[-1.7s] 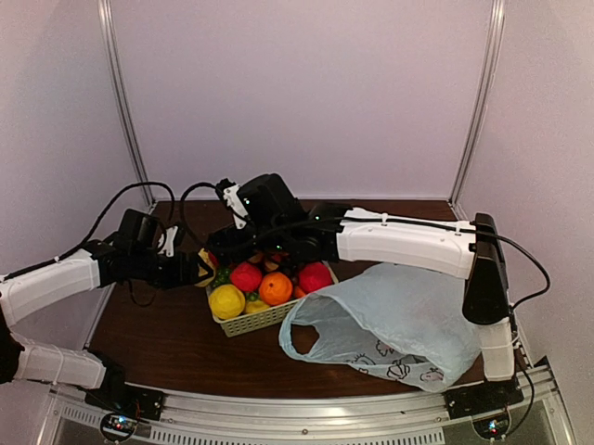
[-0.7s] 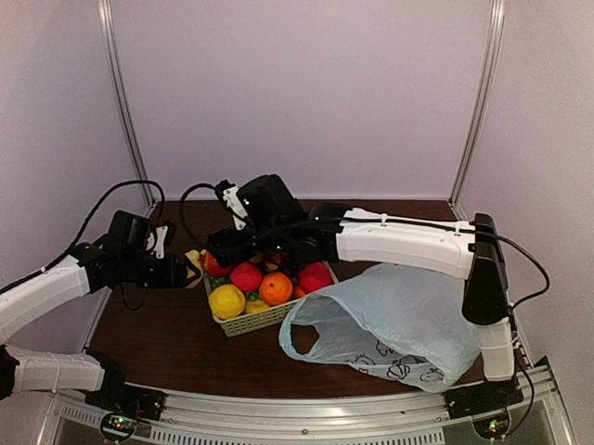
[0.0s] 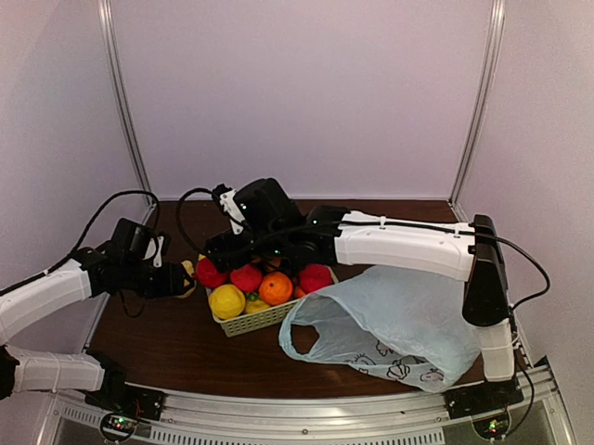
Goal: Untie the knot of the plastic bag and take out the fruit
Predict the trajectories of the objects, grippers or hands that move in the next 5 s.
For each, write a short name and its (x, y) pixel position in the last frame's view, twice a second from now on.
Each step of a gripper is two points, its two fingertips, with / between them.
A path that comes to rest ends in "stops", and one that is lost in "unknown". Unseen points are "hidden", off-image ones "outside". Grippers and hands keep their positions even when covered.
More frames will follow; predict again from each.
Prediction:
red pomegranate: (212, 273) (209, 273) (211, 270) (213, 267) (211, 268) (209, 269) (207, 273) (205, 267) (202, 263) (200, 270) hidden
robot's right gripper: (207, 250)/(239, 235) (207, 251)/(238, 235) (205, 253)/(237, 237) (202, 275)/(233, 257) (200, 270)/(225, 256) (195, 271)/(222, 255) (195, 270)/(216, 257) (192, 266)/(213, 252) (192, 267)/(208, 245) (193, 275)/(204, 250) (195, 281)/(204, 255)

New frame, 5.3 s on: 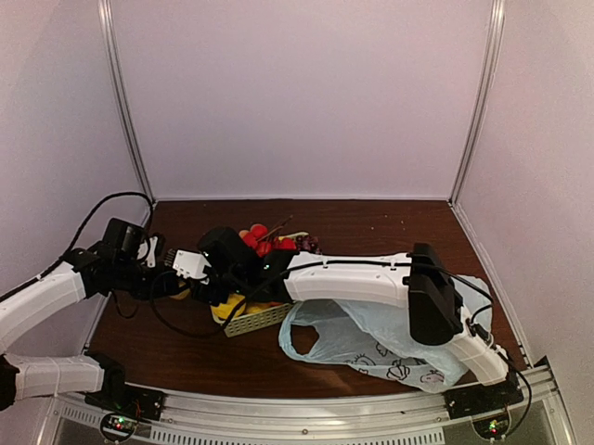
robot's right gripper: (196, 287)/(206, 255) (194, 291)/(208, 253) (184, 271)/(205, 233) (184, 257)/(205, 231) (190, 268)/(212, 245) (194, 270)/(209, 254) (195, 270)/(207, 254) (194, 274)/(202, 256) (195, 276)/(203, 258) stops

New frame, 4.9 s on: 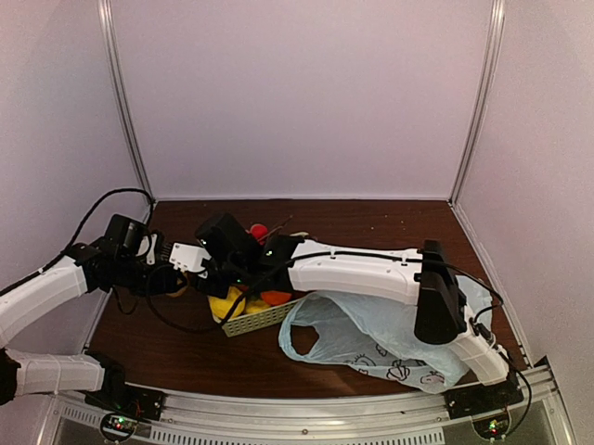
pale yellow wrinkled fruit: (175, 278) (175, 281) (172, 282) (180, 280) (182, 280) (181, 280) (167, 263) (165, 256) stops
robot's left gripper: (164, 285)/(185, 282) (166, 288)/(187, 285) (161, 290)/(182, 286) (172, 286)/(191, 283) (173, 287)/(193, 285) (173, 287)/(192, 285) (155, 273)/(176, 270) (153, 262)/(174, 261) stops
robot's right gripper: (194, 279)/(200, 260) (193, 285)/(208, 251) (185, 266)/(207, 233) (185, 262)/(210, 231) (194, 275)/(219, 248) (200, 272)/(215, 257) (198, 265)/(211, 247) (200, 275)/(209, 254) (202, 280)/(210, 259) (203, 282)/(210, 261) (201, 285)/(210, 260)

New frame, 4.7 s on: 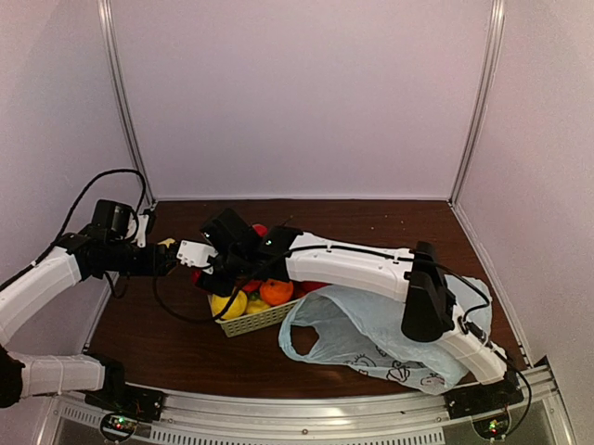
pale yellow wrinkled fruit: (166, 257) (167, 257) (169, 256) (179, 256) (202, 266) (212, 271) (205, 276) (195, 273) (191, 257) (226, 238) (237, 241)
red pomegranate: (206, 277) (201, 278) (181, 288) (154, 295) (129, 295) (131, 295) (135, 295) (130, 296) (125, 298) stops
robot's left gripper: (154, 263)/(175, 262) (155, 263)/(176, 262) (157, 262)/(177, 262) (168, 257)/(185, 258) (197, 273)/(212, 274) (204, 273)/(220, 280) (202, 272)/(223, 281) (201, 272)/(218, 279) (189, 249)/(208, 253) (227, 225)/(245, 227) (242, 230)/(261, 231)
robot's right gripper: (202, 283)/(209, 262) (201, 288)/(211, 258) (199, 294)/(213, 260) (191, 266)/(214, 234) (241, 234)/(272, 212) (270, 247)/(301, 227) (276, 253)/(307, 233) (281, 254)/(311, 235) (290, 244)/(321, 226) (299, 246)/(332, 232) (301, 253)/(334, 239)

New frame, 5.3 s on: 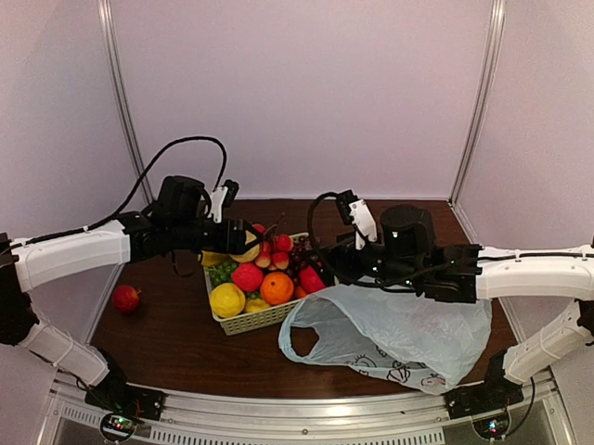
pale yellow wrinkled fruit: (242, 245) (242, 245) (240, 245) (234, 247) (224, 242) (214, 235) (212, 236) stops
beige basket of fruit: (267, 284) (267, 284) (267, 284) (267, 284) (267, 284) (267, 284) (267, 285) (269, 289) (274, 289) (273, 280) (264, 265)
light blue plastic bag: (394, 327) (394, 327) (394, 327) (394, 327) (394, 327) (394, 327) (394, 327) (395, 333) (400, 345) (399, 350) (396, 349)
robot's left gripper: (242, 236)/(261, 238) (240, 237)/(262, 238) (230, 240)/(259, 241) (227, 247)/(247, 247) (219, 239)/(239, 239) (208, 234)/(227, 232) (205, 237)/(224, 235) stops
robot's right gripper: (305, 254)/(338, 240) (306, 255)/(338, 241) (306, 256)/(339, 243) (308, 257)/(341, 243) (322, 239)/(353, 230) (330, 266)/(347, 264) (325, 274)/(334, 274) (326, 276)/(329, 277) (337, 281)/(340, 283) (330, 283)/(333, 285) (322, 270)/(325, 273)

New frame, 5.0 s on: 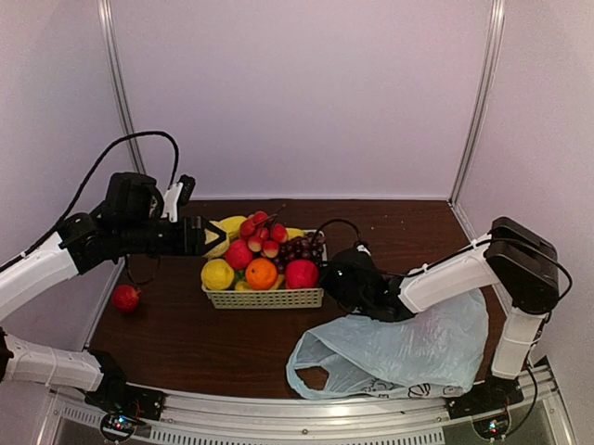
pale yellow wrinkled fruit: (213, 239) (211, 239) (206, 240) (206, 239) (206, 239) (205, 238) (213, 244) (245, 255) (257, 260) (261, 253) (274, 249)
beige basket of fruit: (265, 265) (263, 264) (261, 265) (260, 265) (259, 266) (252, 279) stops
robot's left gripper: (204, 237)/(224, 236) (205, 238)/(225, 236) (198, 239)/(218, 237) (197, 238)/(217, 236) (197, 238)/(217, 236) (197, 237)/(217, 235) (206, 242)/(225, 242) (252, 254)/(263, 259) (262, 257)/(267, 261) (265, 250)/(269, 253) (257, 248)/(270, 251)
robot's right gripper: (322, 271)/(325, 273) (306, 271)/(320, 283) (340, 240)/(359, 254) (320, 235)/(333, 240) (316, 242)/(322, 244) (317, 272)/(320, 273) (317, 275)/(333, 280) (287, 273)/(300, 254) (259, 274)/(275, 244) (256, 274)/(272, 246) (279, 267)/(293, 247)

